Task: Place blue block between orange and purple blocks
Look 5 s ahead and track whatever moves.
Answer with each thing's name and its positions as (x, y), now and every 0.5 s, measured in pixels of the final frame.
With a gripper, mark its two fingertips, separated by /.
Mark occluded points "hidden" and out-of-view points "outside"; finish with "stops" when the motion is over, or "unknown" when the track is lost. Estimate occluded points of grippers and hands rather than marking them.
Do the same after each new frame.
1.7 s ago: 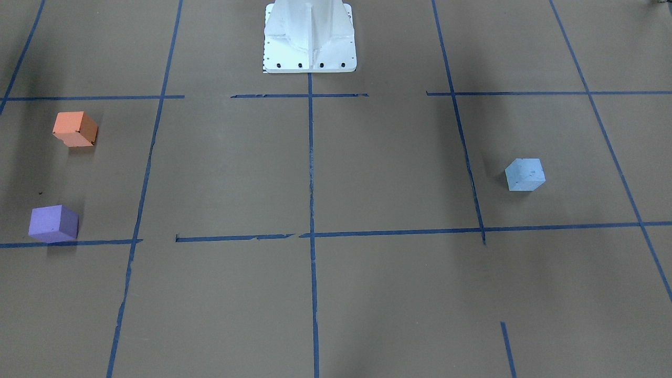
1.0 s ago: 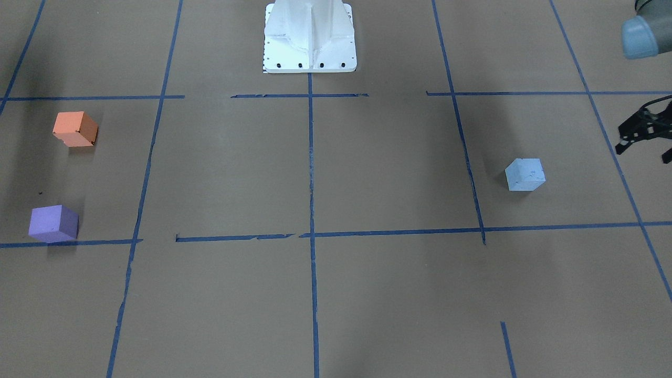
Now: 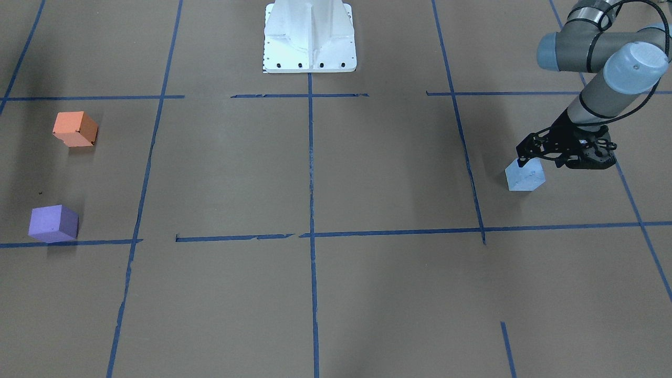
light blue block: (525, 174) (525, 174) (518, 175) (492, 174) (395, 168) (321, 164) (317, 164) stops
robot's left gripper: (554, 166)/(520, 166) (544, 176)/(510, 176) (532, 178)/(509, 177) (497, 180)/(474, 180) (392, 171)/(369, 172) (325, 166)/(303, 168) (330, 169)/(296, 172) (419, 173)/(377, 173) (629, 182)/(578, 177) outside outside
robot's right gripper: outside outside outside outside outside outside outside outside (43, 146)/outside (181, 145)/(136, 152) (282, 145)/(242, 146)

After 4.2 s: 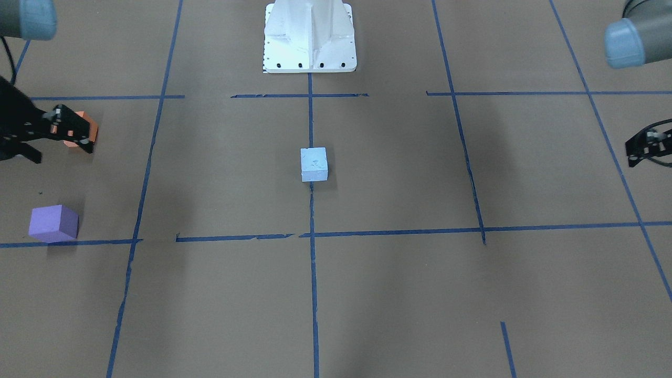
light blue block: (314, 165) (314, 165) (314, 165) (314, 165) (314, 165) (312, 165) (299, 167) (204, 183) (126, 188) (68, 179) (59, 176)
robot's left gripper: outside/(635, 163) outside outside stops
robot's right gripper: (94, 150)/(45, 159) (227, 140)/(184, 144) (303, 149)/(264, 149) (324, 160)/(287, 160) (328, 161)/(292, 161) (326, 166)/(294, 166) (306, 174)/(283, 174) (183, 189)/(157, 193) (79, 183)/(52, 187) (67, 178)/(42, 179) (77, 173)/(43, 176)

